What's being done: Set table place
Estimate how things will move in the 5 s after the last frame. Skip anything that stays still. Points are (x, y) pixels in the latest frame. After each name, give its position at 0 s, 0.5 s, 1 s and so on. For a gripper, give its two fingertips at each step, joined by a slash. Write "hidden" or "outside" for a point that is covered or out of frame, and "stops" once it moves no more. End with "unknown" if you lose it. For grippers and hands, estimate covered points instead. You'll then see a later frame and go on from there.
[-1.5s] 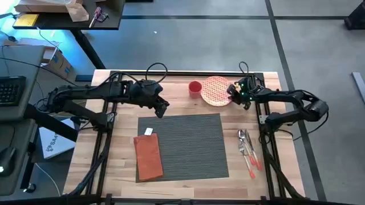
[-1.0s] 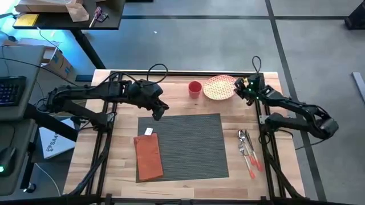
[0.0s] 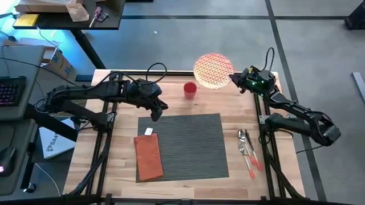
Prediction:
red patterned plate: (213, 71) (199, 103) (185, 136) (179, 147) (178, 147) (179, 147) (179, 148) stops
left gripper: (168, 106)/(167, 108) (161, 103)/(160, 105) (155, 100)/(154, 101) (150, 103)/(149, 105) (146, 111)/(144, 113) (148, 120)/(146, 122) (153, 125)/(151, 126) (156, 125)/(154, 126) (158, 108)/(157, 110) (156, 108)/(155, 110) (153, 104)/(152, 106)
right gripper: (229, 75)/(230, 77) (213, 100)/(214, 102) (198, 126)/(199, 128) (190, 135)/(191, 136) (187, 136)/(189, 138) (193, 132)/(198, 137) (204, 131)/(210, 139) (207, 131)/(213, 140) (190, 98)/(197, 105) (188, 88)/(196, 93) (186, 87)/(194, 93)

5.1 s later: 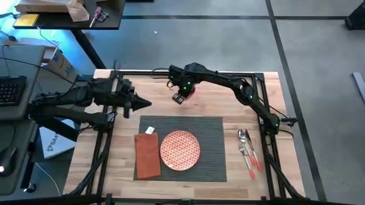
red cup: (189, 90) hidden hidden hidden (164, 121) (159, 121) (153, 121) stops
left gripper: (152, 103)/(151, 105) (148, 100)/(147, 102) (145, 98)/(144, 99) (145, 99)/(144, 101) (145, 99)/(144, 101) (145, 98)/(145, 100) (145, 98)/(145, 100) (145, 99)/(145, 101) (145, 100)/(144, 101) (146, 102)/(146, 103) (148, 102)/(147, 104)
right gripper: (185, 87)/(193, 93) (171, 104)/(178, 109) (160, 117)/(167, 122) (160, 117)/(167, 122) (159, 118)/(167, 123) (154, 118)/(163, 123) (149, 117)/(158, 123) (179, 128)/(186, 133) (208, 140)/(214, 143) (238, 147)/(243, 148) (242, 154)/(246, 154)

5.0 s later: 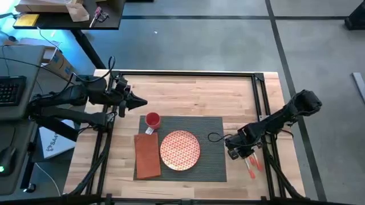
red-handled fork: (246, 161) (225, 140) (203, 120) (193, 110) (193, 110) (191, 109) (173, 126) (150, 148) (147, 151) (149, 150) (148, 155)
left gripper: (148, 102)/(147, 104) (164, 104)/(164, 108) (181, 107)/(181, 113) (189, 109)/(189, 116) (190, 110)/(191, 115) (189, 111)/(189, 114) (170, 129)/(171, 130) (148, 151)/(150, 152) (145, 155)/(148, 156) (148, 155)/(151, 155) (143, 157)/(152, 160)
right gripper: (242, 154)/(246, 154) (223, 135)/(225, 135) (204, 115)/(205, 117) (195, 106)/(196, 108) (195, 106)/(196, 108) (198, 100)/(195, 110) (204, 104)/(201, 114) (211, 111)/(207, 119) (212, 112)/(208, 119) (212, 111)/(208, 117) (221, 118)/(218, 125)

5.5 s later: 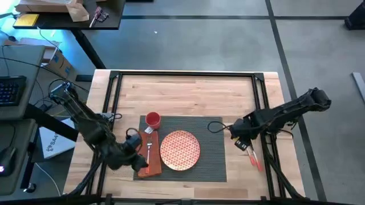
red-handled spoon: (246, 146) (246, 147) (236, 147) (208, 145) (204, 147) (201, 149) stops
red-handled knife: (253, 150) (253, 151) (254, 151) (254, 151) (254, 151) (254, 151) (254, 151) (244, 154) (231, 158) (221, 162) (221, 163)
left gripper: (141, 153)/(148, 161) (149, 137)/(150, 141) (146, 129)/(146, 132) (143, 127)/(142, 131) (142, 130)/(141, 134) (142, 132)/(140, 136) (143, 127)/(142, 131) (145, 123)/(144, 127) (147, 120)/(145, 124) (147, 122)/(145, 126) (147, 123)/(145, 127)
right gripper: (237, 137)/(245, 140) (241, 141)/(246, 140) (233, 140)/(236, 140) (207, 139)/(209, 140) (206, 136)/(209, 140) (205, 134)/(209, 140) (237, 141)/(244, 142) (238, 147)/(243, 147) (228, 151)/(230, 151) (218, 154)/(220, 154) (217, 155)/(220, 155)

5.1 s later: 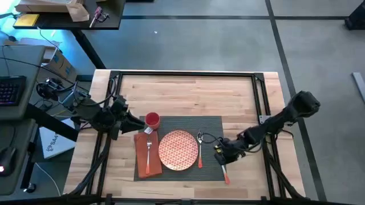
red cup: (153, 121) (152, 120) (152, 120) (152, 120) (152, 120) (152, 120) hidden hidden (183, 120) hidden hidden
red-handled knife: (221, 163) (221, 164) (214, 160) (208, 155) (209, 152) stops
left gripper: (147, 123)/(145, 127) (147, 123)/(145, 127) (147, 124)/(145, 128) (147, 124)/(145, 128) (147, 125)/(145, 129) (147, 124)/(146, 128) (150, 122)/(148, 127) (155, 119)/(152, 125) (174, 117)/(171, 124) (195, 117)/(191, 124) (207, 117)/(203, 124)
right gripper: (217, 155)/(220, 155) (217, 157)/(220, 157) (212, 152)/(214, 152) (207, 147)/(209, 147) (206, 145)/(210, 145) (204, 141)/(210, 143) (204, 130)/(207, 135) (205, 119)/(204, 125) (213, 117)/(211, 123) (218, 117)/(218, 124) (217, 115)/(220, 123)

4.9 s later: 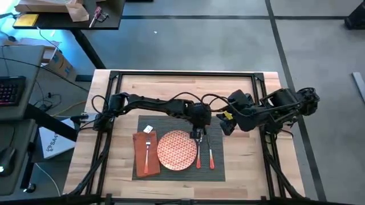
left gripper: (207, 117)/(203, 124) (207, 117)/(203, 124) (209, 112)/(205, 122) (200, 103)/(199, 112) (180, 95)/(182, 102) (157, 89)/(160, 95) (153, 94)/(155, 100) (148, 100)/(150, 105) (145, 104)/(146, 109) stops
right gripper: (217, 115)/(220, 123) (217, 114)/(220, 122) (230, 109)/(230, 115) (243, 115)/(242, 118) (239, 120)/(240, 122) (230, 119)/(230, 121) (230, 117)/(230, 119) (229, 115)/(230, 117) stops

